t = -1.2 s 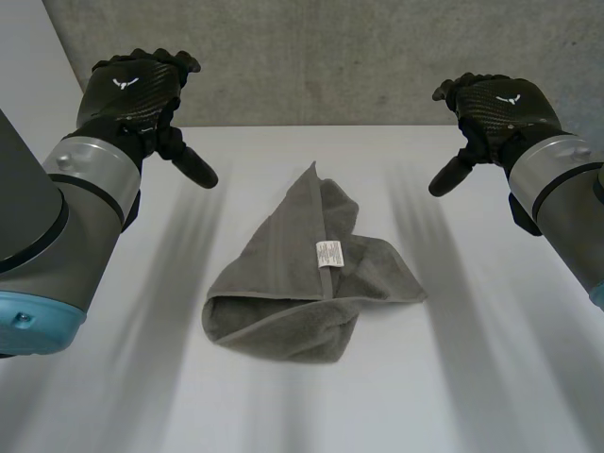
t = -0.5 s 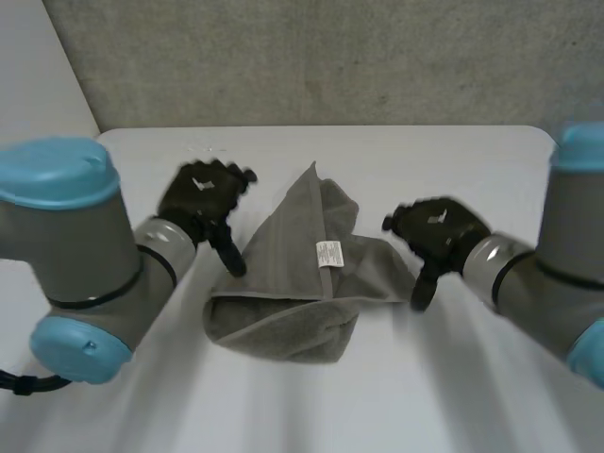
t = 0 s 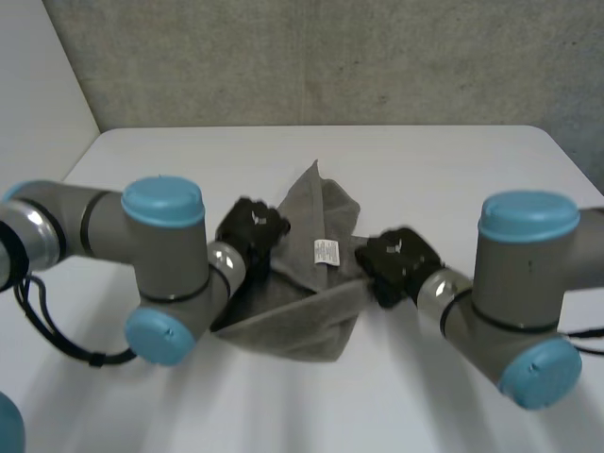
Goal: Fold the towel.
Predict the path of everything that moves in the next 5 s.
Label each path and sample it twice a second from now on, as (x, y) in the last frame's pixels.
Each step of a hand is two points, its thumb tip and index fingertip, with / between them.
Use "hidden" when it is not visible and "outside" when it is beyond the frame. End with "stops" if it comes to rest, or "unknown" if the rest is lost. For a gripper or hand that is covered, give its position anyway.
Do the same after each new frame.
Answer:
gray towel: (302, 274) (288, 47) (269, 215) (270, 237) (270, 242) (270, 239) (269, 234) (264, 237) (257, 246) stops
left robot hand: (262, 277)/(286, 229) outside (142, 216)/(127, 200) (125, 272)/(88, 225) (185, 277)/(194, 207) (167, 273)/(178, 205) (126, 269)/(122, 208) (126, 292)/(127, 224) (154, 333)/(172, 249) (151, 330)/(169, 260) (145, 291)/(158, 241)
right robot hand: (383, 302)/(360, 258) outside (389, 258)/(361, 213) (410, 291)/(389, 254) (407, 297)/(390, 265) (406, 299)/(389, 268) (406, 300)/(389, 270) (408, 298)/(391, 266) (412, 293)/(394, 258) stops

